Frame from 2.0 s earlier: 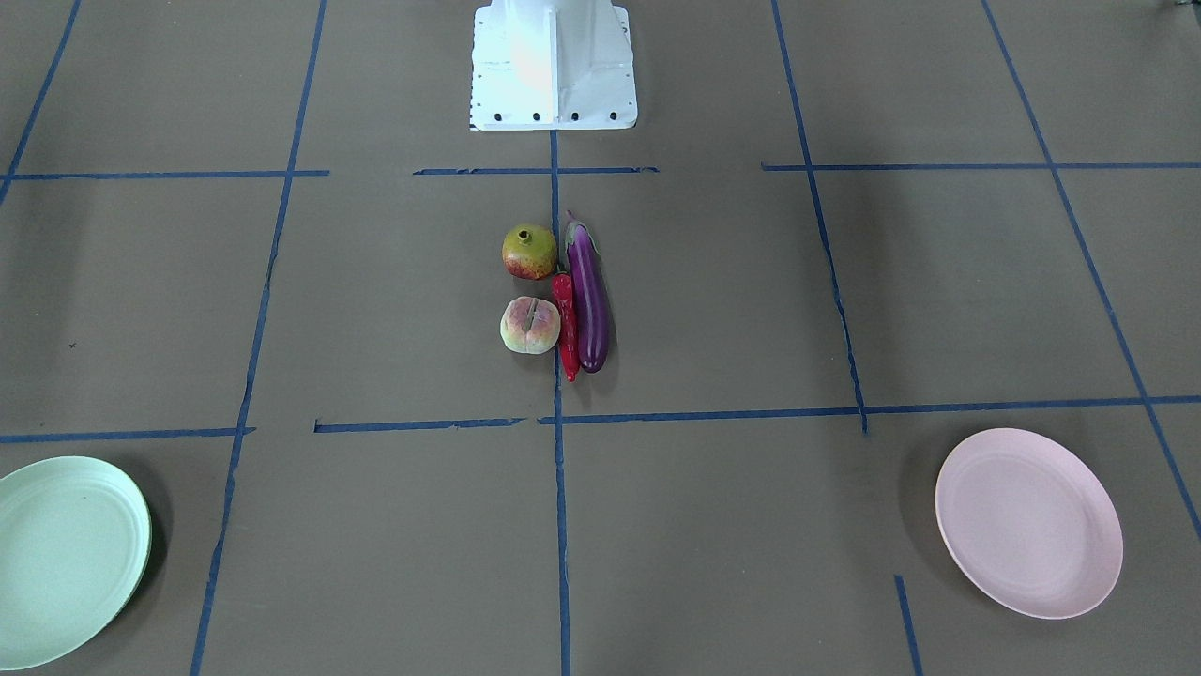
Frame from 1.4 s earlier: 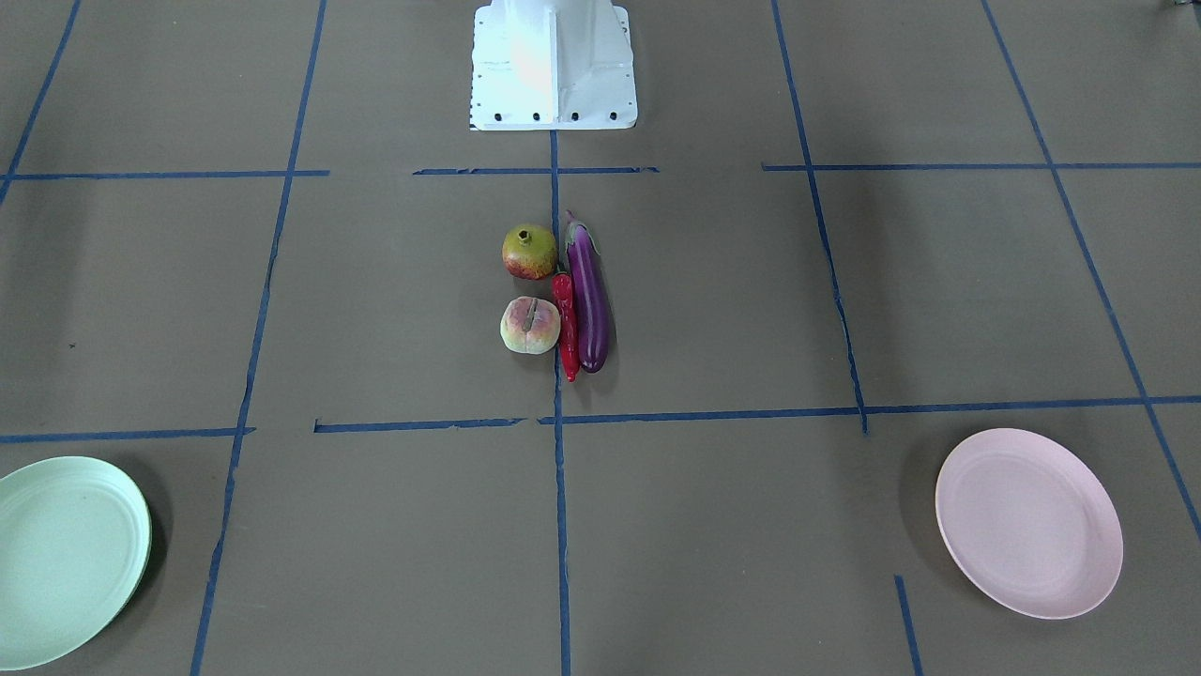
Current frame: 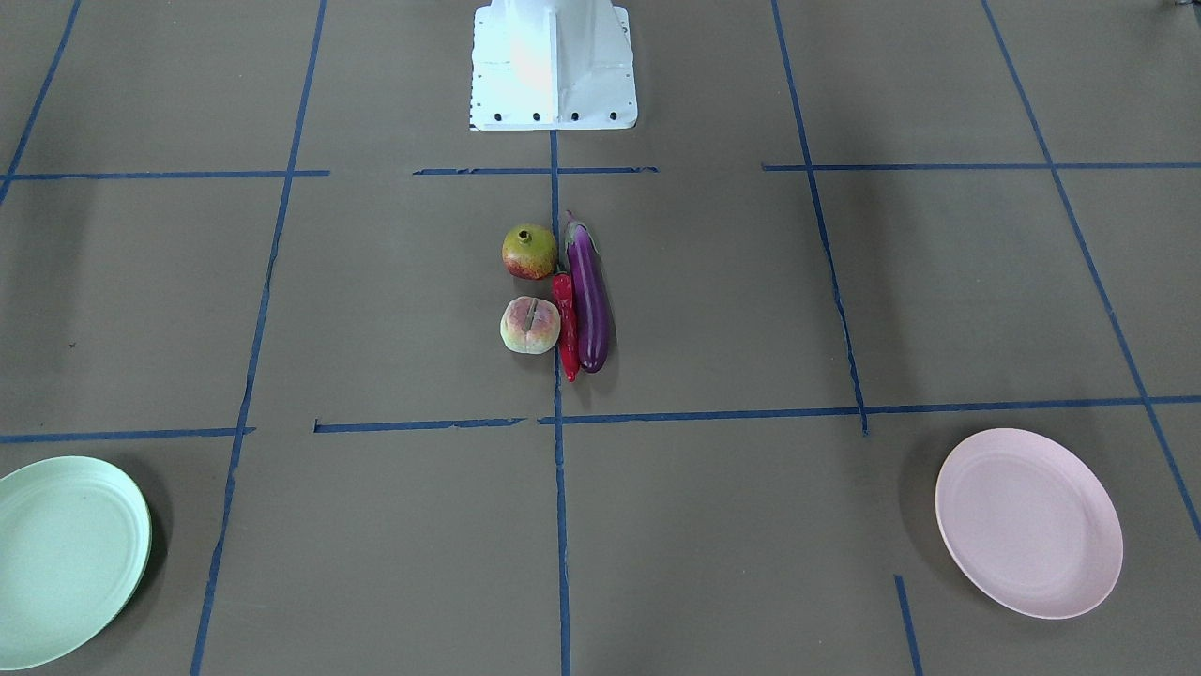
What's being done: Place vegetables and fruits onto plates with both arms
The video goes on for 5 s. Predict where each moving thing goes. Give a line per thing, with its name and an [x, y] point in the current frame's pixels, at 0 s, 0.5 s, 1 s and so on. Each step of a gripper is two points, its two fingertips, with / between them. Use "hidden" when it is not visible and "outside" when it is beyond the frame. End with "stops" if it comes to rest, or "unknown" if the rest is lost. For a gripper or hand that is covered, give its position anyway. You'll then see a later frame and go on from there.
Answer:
green-red pomegranate: [529, 252] [529, 252] [529, 252] [529, 252] [529, 252] [529, 252] [529, 252] [501, 240] [420, 240] [300, 313] [168, 414]
robot's left gripper: outside outside outside outside outside outside outside outside outside/[1183, 219] [1144, 263]/[1088, 247] [960, 281]/[908, 266]
robot's right gripper: outside [25, 266]/outside [258, 262]/[185, 277] [490, 228]/[423, 232] [564, 254]/[499, 248] [557, 260]/[495, 252] [553, 255]/[495, 248] [532, 248]/[483, 241] [451, 228]/[398, 221] [303, 324]/[239, 319] [120, 455]/[43, 457]

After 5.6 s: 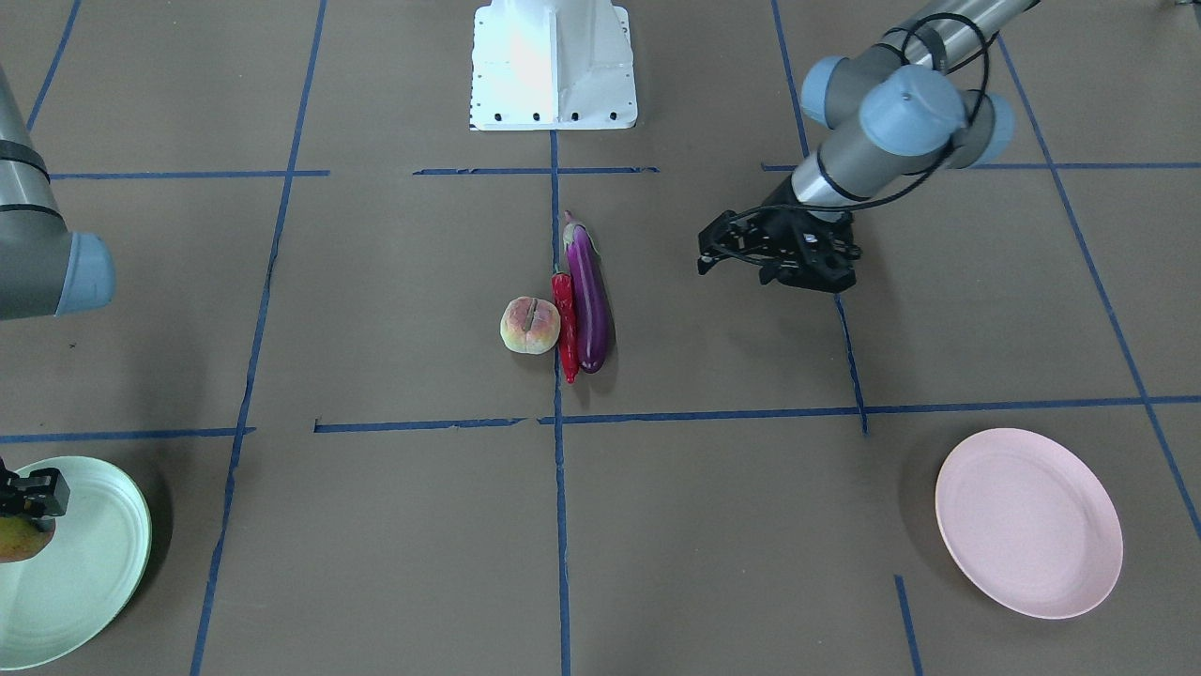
green-red pomegranate: [17, 530] [22, 580] [26, 616] stops
purple eggplant: [587, 295] [587, 295] [589, 296] [594, 300] [693, 345] [861, 421] [1002, 492] [1063, 545] [1053, 545] stops
robot's left gripper: [760, 280]/[703, 271] [654, 260]/[594, 253] [618, 246]/[558, 239] [601, 263]/[559, 261] [656, 276]/[634, 277] [837, 325]/[814, 327] [1000, 440]/[977, 441] [1051, 491]/[1025, 492] [1079, 496]/[1001, 497] stops
robot's right gripper: [43, 522]/outside [62, 525]/outside [111, 503]/[13, 515] [135, 475]/[40, 486] [178, 445]/[89, 454] [350, 339]/[279, 339] [452, 269]/[388, 267] [500, 258]/[436, 255] [532, 290]/[468, 285] [548, 316]/[484, 307] [557, 326]/[493, 317]

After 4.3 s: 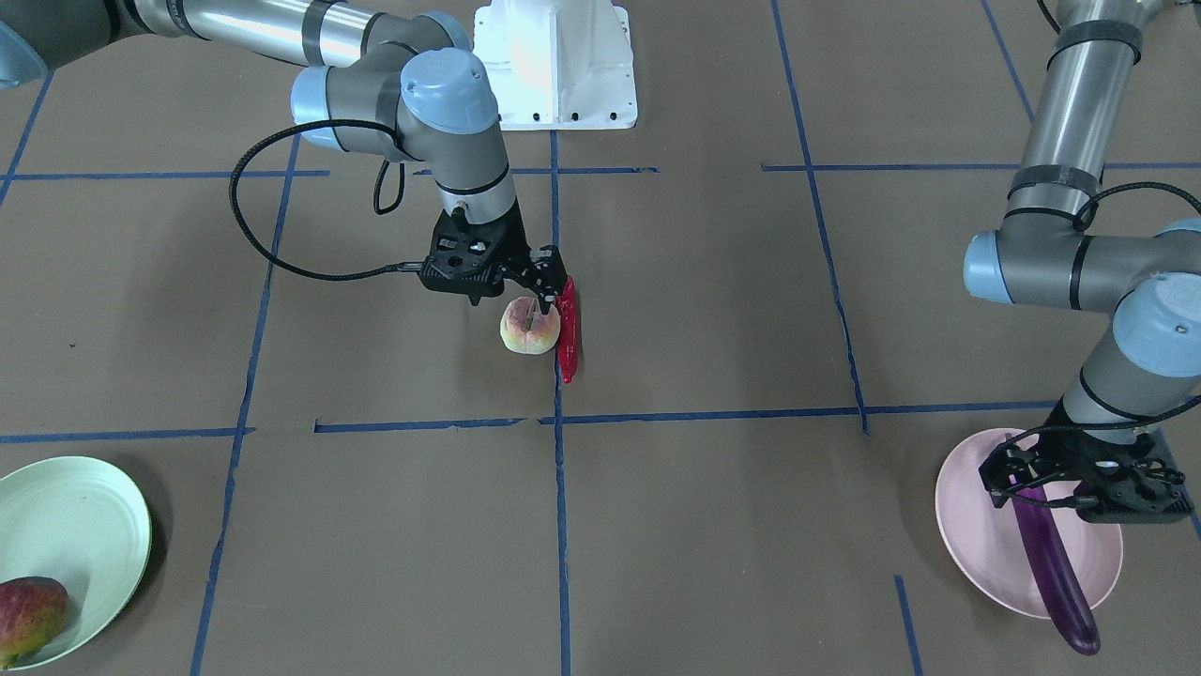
pale pink peach: [531, 325] [531, 325] [531, 325] [503, 326] [464, 328] [305, 393] [99, 483] [82, 510] [65, 537] stops
robot's left gripper: [1076, 500]/[998, 500] [1072, 503]/[995, 502] [1070, 500]/[992, 499] [1044, 488]/[969, 489] [899, 439]/[836, 444] [783, 388]/[723, 391] [651, 333]/[589, 333] [611, 306]/[547, 305] [601, 287]/[540, 289] [586, 281]/[536, 282] [580, 306]/[563, 307]
robot's right gripper: [544, 310]/[480, 302] [552, 322]/[489, 313] [560, 333]/[496, 323] [557, 340]/[502, 330] [519, 340]/[464, 331] [365, 384]/[303, 378] [151, 487]/[75, 485] [62, 525]/outside [72, 535]/outside stops

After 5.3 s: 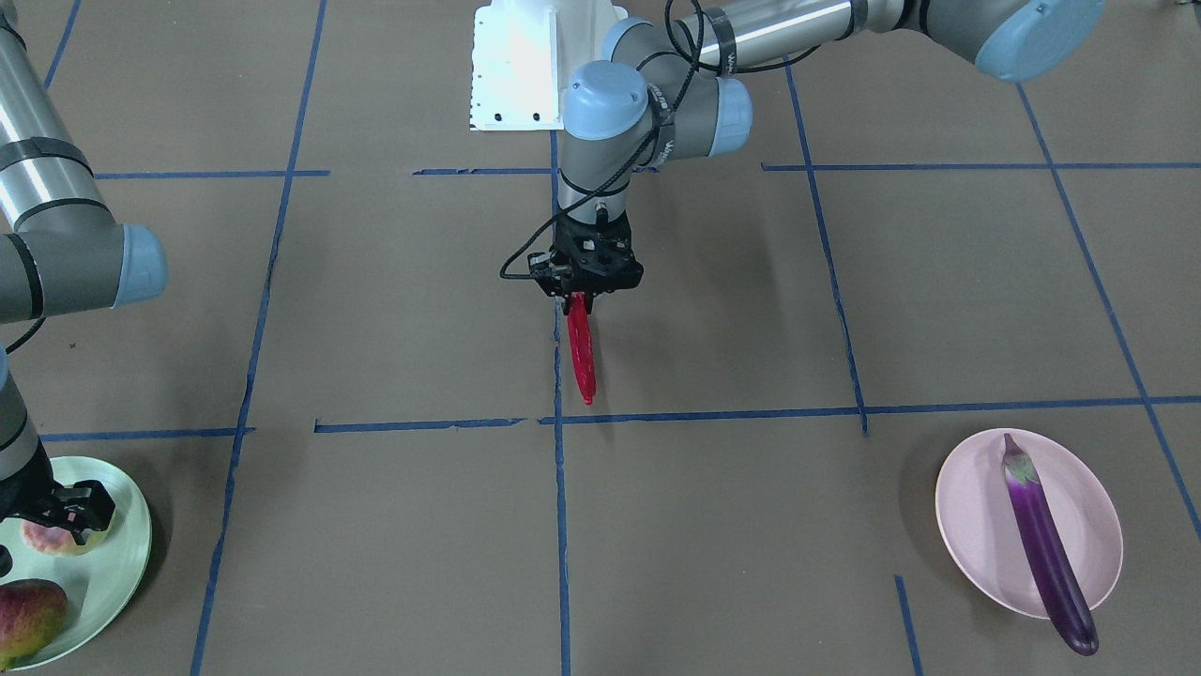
red chili pepper: [582, 344] [748, 419] [914, 494] [1004, 538] stops
robot's left gripper: [623, 350]/[605, 353] [834, 437]/[815, 441] [1005, 478]/[982, 479] [1054, 466]/[992, 464] [1123, 401]/[1043, 387] outside/[1198, 338] outside outside outside outside outside
robot's right gripper: [84, 536]/outside [38, 499]/outside outside outside outside outside outside outside outside outside outside

